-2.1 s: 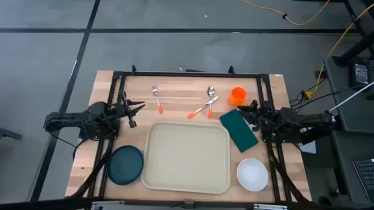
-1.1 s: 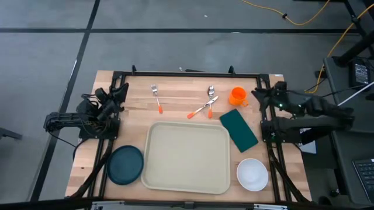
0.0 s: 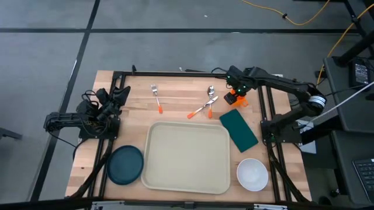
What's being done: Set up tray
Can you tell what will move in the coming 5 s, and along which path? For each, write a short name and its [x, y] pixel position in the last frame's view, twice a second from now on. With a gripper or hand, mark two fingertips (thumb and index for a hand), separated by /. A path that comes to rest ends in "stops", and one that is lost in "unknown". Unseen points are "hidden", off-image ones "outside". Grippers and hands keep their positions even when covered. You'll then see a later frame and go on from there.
orange cup: [238, 96] [238, 96] [238, 96] [221, 98] [186, 108] [166, 119] [166, 126] [164, 128] stops
robot's left gripper: [130, 87]/[130, 88] [130, 86]/[130, 88] [130, 86]/[130, 87] [129, 85]/[129, 86] [125, 81]/[125, 82] [126, 82]/[126, 83] [126, 83]/[126, 84] [127, 84]/[127, 85] stops
robot's right gripper: [230, 99]/[239, 93] [229, 98]/[235, 93] [232, 96]/[232, 96] [215, 93]/[215, 93] [182, 115]/[182, 115] [171, 126]/[171, 126] [168, 132]/[168, 132] [167, 134]/[167, 134] [169, 136]/[169, 136] [166, 137]/[165, 134] [165, 123]/[164, 116]

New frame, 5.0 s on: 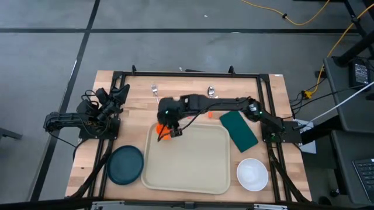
passer-by's hand: outside outside [25, 68]/[34, 65] [90, 45]/[97, 44] [156, 22]/[161, 23] outside outside outside outside outside outside
robot's left gripper: [129, 85]/[129, 86] [129, 85]/[129, 86] [129, 85]/[130, 86] [129, 85]/[129, 86] [130, 85]/[129, 86] [129, 85]/[128, 86] [132, 87]/[132, 89] [135, 100]/[135, 102] [127, 118]/[129, 124] [131, 134]/[133, 141] [133, 141]/[132, 149]
robot's right gripper: [165, 123]/[164, 116] [191, 82]/[192, 74] [226, 77]/[228, 68] [232, 93]/[232, 85] [230, 107]/[229, 100] [229, 101]/[229, 101] [229, 100]/[229, 99] [228, 101]/[228, 100] stops

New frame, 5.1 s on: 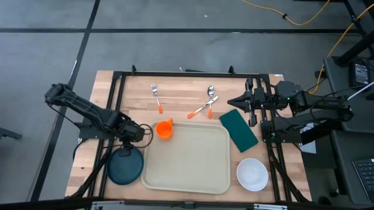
dark teal plate: [125, 165] [125, 167] [126, 169] [134, 174] [146, 164] [162, 139] [173, 151] [175, 161] [174, 169] [172, 166] [174, 164]
robot's left gripper: [134, 143]/[133, 150] [139, 146]/[138, 153] [138, 151]/[138, 155] [136, 156]/[136, 156] [141, 147]/[141, 147] [151, 112]/[151, 112] [165, 133]/[165, 133] [163, 143]/[163, 143] [168, 149]/[168, 149] stops
robot's right gripper: [228, 102]/[228, 102] [228, 102]/[228, 102] [228, 102]/[228, 102] [228, 103]/[228, 103] [228, 103]/[228, 103] [228, 103]/[228, 103] [228, 103]/[228, 103] [228, 106]/[228, 105] [228, 109]/[228, 108] stops

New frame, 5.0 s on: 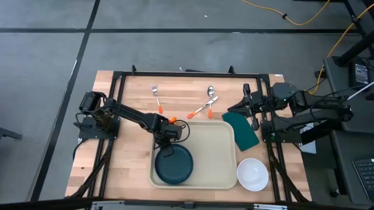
robot's left gripper: [167, 147]/[167, 147] [166, 148]/[166, 150] [167, 148]/[168, 152] [166, 139]/[168, 143] [161, 104]/[164, 109] [151, 98]/[154, 102] [151, 97]/[153, 102] [151, 95]/[154, 100] stops
robot's right gripper: [228, 110]/[228, 110] [228, 111]/[228, 110] [228, 111]/[228, 110] [229, 113]/[229, 112] [231, 121]/[231, 120] [237, 132]/[237, 132] [248, 149]/[248, 149] [254, 163]/[259, 158] [256, 162]/[261, 153] [255, 165]/[260, 156] [254, 165]/[255, 164]

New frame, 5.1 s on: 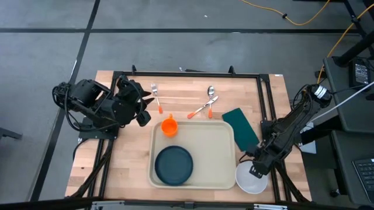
white bowl: [251, 177] [252, 179] [260, 160] [249, 133] [234, 134] [215, 133] [201, 129] [199, 127] [197, 124] [196, 122] [195, 122]
robot's left gripper: [151, 94]/[154, 98] [151, 94]/[154, 98] [151, 94]/[154, 98] [155, 100]/[157, 104] [163, 113]/[164, 118] [167, 125]/[166, 130] [175, 122]/[172, 131] [180, 124]/[175, 133] [182, 124]/[177, 133] [185, 126]/[180, 134] [183, 132]/[182, 134]
robot's right gripper: [254, 165]/[255, 165] [256, 169]/[256, 169] [267, 148]/[267, 148] [255, 119]/[255, 119] [244, 120]/[244, 120] [212, 121]/[212, 121] [196, 113]/[196, 113] [195, 116]/[195, 116] [194, 111]/[194, 111] [191, 109]/[191, 109] [191, 110]/[191, 110]

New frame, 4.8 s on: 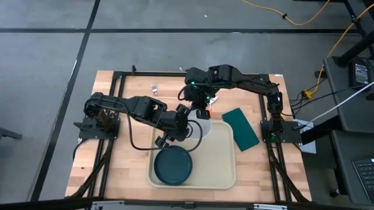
white bowl: [195, 122] [195, 121] [183, 116] [167, 118] [156, 130] [159, 149] [169, 158] [174, 164] stops
robot's left gripper: [185, 130]/[182, 134] [182, 133]/[182, 133] [176, 131]/[176, 131] [163, 132]/[163, 132] [151, 152]/[151, 152] [149, 170]/[149, 170] [169, 177]/[169, 177] [175, 179]/[175, 179] [172, 181]/[172, 181] [172, 178]/[172, 182] [172, 173]/[171, 182]
robot's right gripper: [192, 110]/[192, 110] [190, 109]/[190, 108] [199, 101]/[198, 95] [235, 79]/[239, 73] [244, 91]/[249, 86] [234, 97]/[239, 92] [234, 103]/[238, 96] [237, 109]/[239, 102] [240, 108]/[242, 101] stops

